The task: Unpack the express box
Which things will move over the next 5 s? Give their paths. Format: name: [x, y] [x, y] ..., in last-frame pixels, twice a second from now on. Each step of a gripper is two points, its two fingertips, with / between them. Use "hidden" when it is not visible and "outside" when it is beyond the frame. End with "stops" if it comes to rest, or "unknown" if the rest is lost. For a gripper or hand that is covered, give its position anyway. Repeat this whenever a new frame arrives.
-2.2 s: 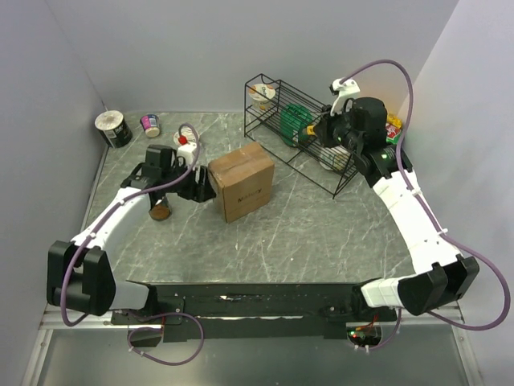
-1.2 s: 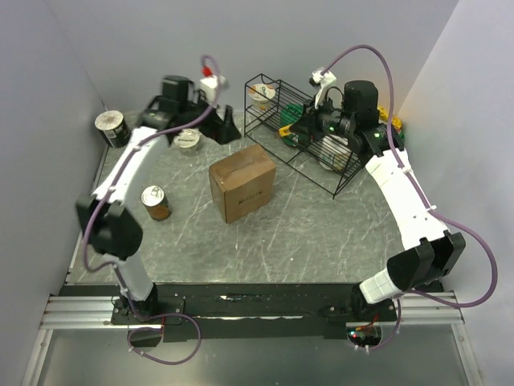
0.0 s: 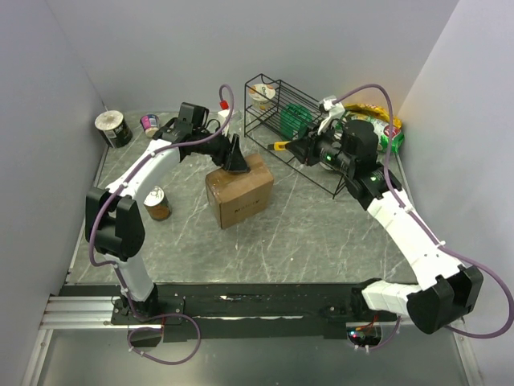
yellow utility knife: [292, 146] [289, 145] [286, 146] [285, 147] [286, 147] [288, 147] [291, 140] [287, 138] stops
robot's right gripper: [288, 144]/[290, 143] [284, 143]/[286, 142] [280, 143]/[282, 142] [280, 146]/[282, 145] [279, 147]/[281, 146] [282, 149]/[284, 148] [287, 139]/[290, 138] [281, 138]/[283, 137] stops

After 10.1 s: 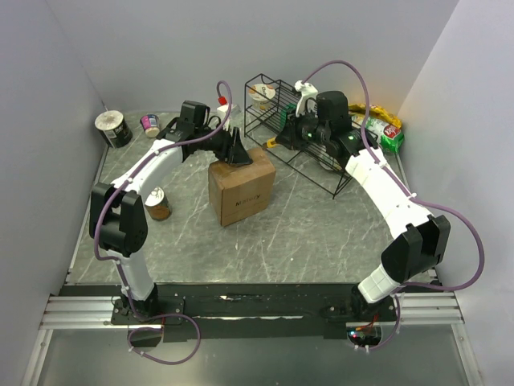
yellow utility knife: [283, 138] [287, 143] [289, 147] [293, 156] [295, 165] [301, 149] [286, 148] [281, 150] [285, 155] [290, 160] [295, 166]
robot's right gripper: [276, 140]/[279, 139] [280, 144]/[283, 144] [283, 150]/[285, 149] [287, 159]/[290, 158] [291, 170]/[294, 169] [306, 157]/[308, 156] [283, 147]/[285, 146] [280, 153]/[282, 152] [281, 158]/[284, 156] [289, 165]/[291, 164] [293, 170]/[295, 168]

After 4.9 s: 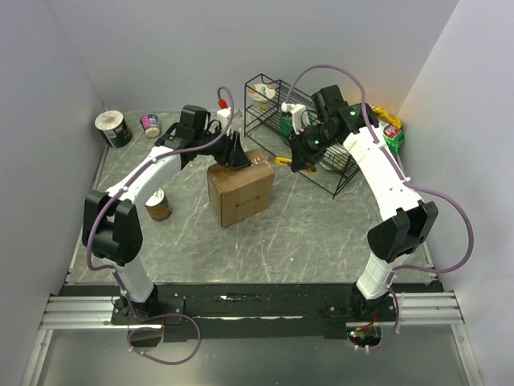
brown cardboard box: [241, 188] [240, 188] [239, 188] [238, 189] [236, 188] [234, 188] [230, 188] [229, 188] [226, 187] stops
yellow utility knife: [293, 164] [309, 183] [319, 201] [312, 215] [310, 219] stops
robot's left gripper: [244, 159]/[250, 164] [243, 158]/[250, 163] [237, 153]/[250, 163] [231, 153]/[243, 168] [210, 150]/[223, 165] [214, 155]/[225, 170] [227, 155]/[238, 172] [226, 155]/[236, 172] [215, 151]/[226, 167] [207, 152]/[218, 170] [211, 155]/[221, 173]
robot's right gripper: [293, 170]/[294, 168] [308, 185]/[310, 183] [325, 204]/[327, 201] [305, 225]/[309, 208] [273, 154]/[290, 130] [253, 177]/[268, 163] [244, 179]/[258, 168] [244, 178]/[257, 169] [242, 177]/[253, 168] stops

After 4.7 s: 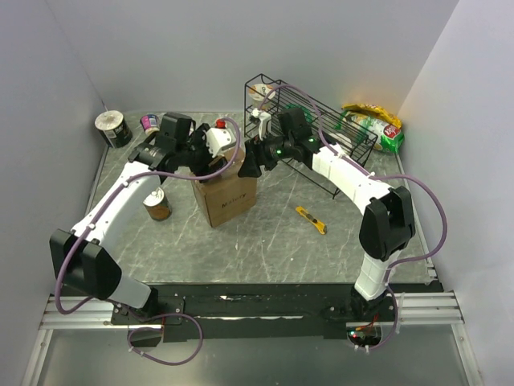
brown cardboard box: [224, 187] [223, 187] [222, 188] [220, 188] [219, 188] [222, 191] [225, 194] [229, 199] [230, 197] [230, 190] [233, 195]
robot's left gripper: [208, 152]/[218, 172] [213, 159]/[223, 175] [217, 162]/[225, 175] [213, 164]/[221, 175] [216, 154]/[216, 154] [218, 159]/[218, 159] [219, 158]/[219, 158] [227, 164]/[227, 164] [227, 160]/[227, 160] [228, 155]/[228, 155] [230, 160]/[230, 160]
robot's right gripper: [240, 177]/[251, 168] [241, 178]/[252, 169] [241, 179]/[252, 171] [240, 183]/[250, 175] [242, 187]/[252, 179] [249, 193]/[258, 182] [256, 198]/[252, 171] [241, 194]/[233, 172] [240, 198]/[231, 179] [239, 198]/[236, 189] [254, 207]/[252, 198]

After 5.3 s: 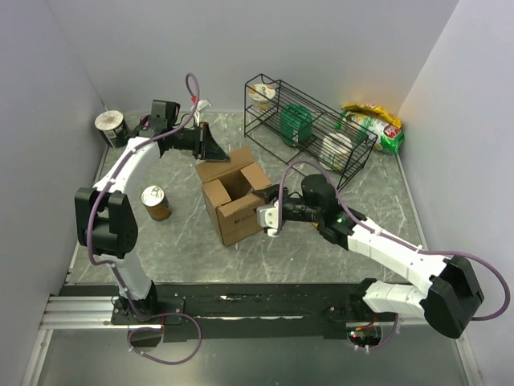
brown cardboard box: [236, 202] [236, 198] [239, 194] [238, 192] [238, 192] [239, 191] [242, 190] [244, 189] [243, 191] [239, 193] [237, 194]
robot's right gripper: [254, 209]/[253, 192] [264, 176]/[271, 151] [237, 148]/[247, 133] [263, 189]/[272, 172] [250, 179]/[263, 161] [246, 179]/[259, 159] [260, 164]/[267, 156] [272, 151]/[272, 151] [276, 154]/[277, 154] [278, 147]/[288, 144] [240, 164]/[243, 158]

